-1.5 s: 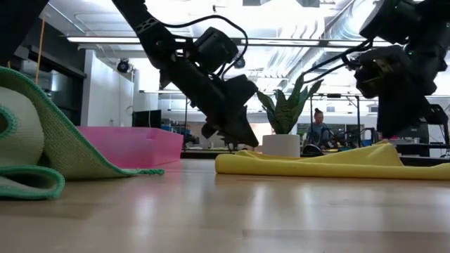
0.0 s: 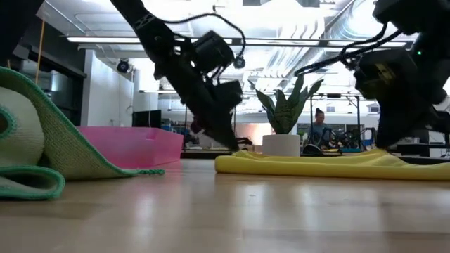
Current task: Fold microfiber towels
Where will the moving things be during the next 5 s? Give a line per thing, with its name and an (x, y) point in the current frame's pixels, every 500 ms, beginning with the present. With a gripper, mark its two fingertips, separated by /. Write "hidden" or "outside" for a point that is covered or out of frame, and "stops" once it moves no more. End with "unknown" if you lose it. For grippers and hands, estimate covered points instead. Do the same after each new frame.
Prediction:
yellow microfiber towel: (336, 165) (336, 165) (336, 165) (336, 165) (336, 165) (336, 165) (351, 159) (369, 152) (379, 147) (360, 150) (340, 154)
robot's left gripper: (237, 150)/(237, 150) (249, 140)/(249, 140) (239, 170)/(239, 170) (239, 123)/(239, 123) (226, 11)/(226, 11) outside outside outside outside outside outside
robot's right gripper: (377, 147)/(377, 147) (388, 148)/(388, 148) (383, 154)/(383, 154) (373, 112)/(374, 113) (405, 132)/(428, 138) (387, 162)/(417, 173) (392, 172)/(405, 176) (412, 147)/(412, 147) (395, 101)/(395, 101) (322, 117)/(322, 117) (298, 143)/(298, 144)

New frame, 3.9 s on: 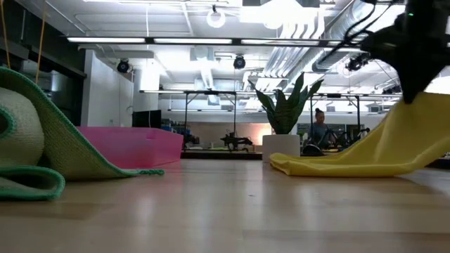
yellow microfiber towel: (383, 146) (364, 150) (344, 153) (333, 156) (331, 159) (328, 161) (328, 162) (329, 162) (332, 162) (352, 161) (378, 155)
robot's left gripper: outside outside outside outside outside outside (278, 79)/(278, 79) (285, 146)/(285, 146) (282, 175)/(282, 175) (287, 170)/(287, 170) (326, 126)/(326, 126)
robot's right gripper: (408, 103)/(408, 103) (334, 112)/(334, 112) (301, 139)/(301, 139) (283, 141)/(287, 144) (283, 111)/(303, 120) (364, 134)/(386, 144) (354, 139)/(373, 154) (346, 156)/(366, 170) (335, 153)/(352, 166) (361, 164)/(362, 164) (417, 141)/(417, 141)

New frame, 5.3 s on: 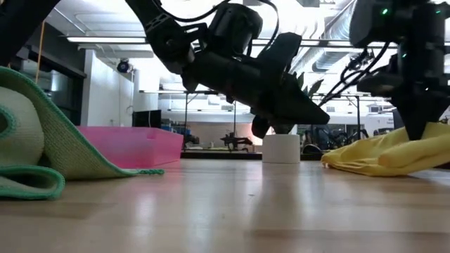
yellow microfiber towel: (394, 151) (368, 152) (359, 158) (305, 138) (272, 81) (273, 59) (288, 56) (332, 58) (432, 46) (422, 55) (411, 64)
robot's left gripper: (329, 119)/(329, 119) (329, 119)/(329, 119) (272, 116)/(272, 116) (224, 47)/(224, 47) (224, 3)/outside (267, 3)/outside (271, 23)/outside (236, 46)/(228, 21) (265, 18)/outside (265, 4)/outside (246, 6)/outside
robot's right gripper: (417, 142)/(417, 142) (379, 146)/(379, 146) (372, 158)/(372, 158) (315, 129)/(315, 129) (273, 35)/(273, 35) (279, 11)/(279, 11) outside (331, 9)/(331, 9) outside outside (439, 59)/(439, 59)

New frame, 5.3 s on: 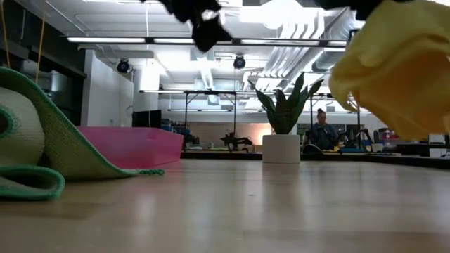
yellow microfiber towel: (404, 69) (382, 78) (355, 93) (344, 97) (322, 137) (308, 152) (300, 153) (304, 120) (320, 55) (334, 42) (324, 44)
robot's left gripper: (230, 37)/(219, 9) (232, 55)/(232, 48) (286, 78)/(286, 78) (319, 84)/(319, 84) (304, 133)/(304, 133) (255, 173)/(255, 173) (208, 143)/(208, 143) (190, 63)/(190, 63) (227, 18)/(226, 10) (293, 20)/outside (316, 32)/(305, 0)
robot's right gripper: (408, 8)/(408, 8) (369, 19)/(369, 19) (346, 34)/(346, 34) (318, 33)/(318, 33) (298, 92)/(298, 92) (294, 127)/(294, 127) (291, 143)/(291, 143) (298, 58)/(298, 58) outside outside outside

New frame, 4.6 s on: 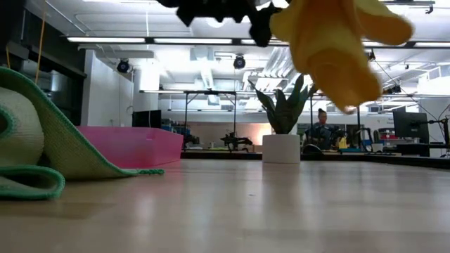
yellow microfiber towel: (336, 42) (321, 45) (294, 46) (284, 43) (274, 40) (273, 37) (272, 45) (262, 61) (234, 76) (196, 90) (158, 103)
robot's left gripper: (301, 13)/outside (317, 34)/(305, 2) (299, 25)/outside (298, 21)/outside (279, 22)/outside (279, 10)/outside (269, 15)/(262, 1) (254, 30)/(254, 30) (196, 58)/(196, 58) (168, 49)/(168, 49) (149, 78)/(149, 78)
robot's right gripper: outside outside outside outside outside outside (289, 7)/(289, 7) (295, 26)/(295, 26) (312, 46)/(306, 58) (302, 59)/(299, 70) (300, 62)/(296, 71)

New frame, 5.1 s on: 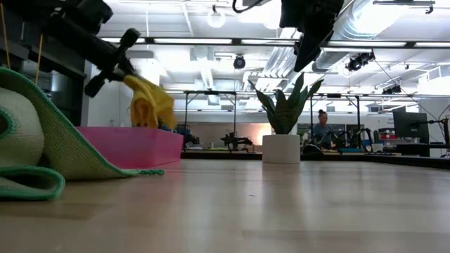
yellow microfiber towel: (150, 106) (147, 120) (144, 132) (144, 132) (144, 133) (143, 133) (142, 135) (142, 136) (140, 137) stops
robot's left gripper: (144, 85)/(144, 85) (135, 111)/(135, 111) (133, 132)/(133, 132) (130, 141)/(137, 136) (130, 131)/(143, 117) (128, 115)/(140, 103) (137, 71)/(147, 61) (151, 98)/(151, 98) (158, 132)/(158, 132) (168, 144)/(168, 144) (148, 94)/(148, 94)
robot's right gripper: (300, 62)/(296, 71) (295, 60)/(292, 70) (287, 58)/(286, 68) (284, 57)/(283, 67) (284, 57)/(283, 66) (282, 56)/(281, 66) (281, 55)/(280, 65) (275, 53)/(275, 63) stops

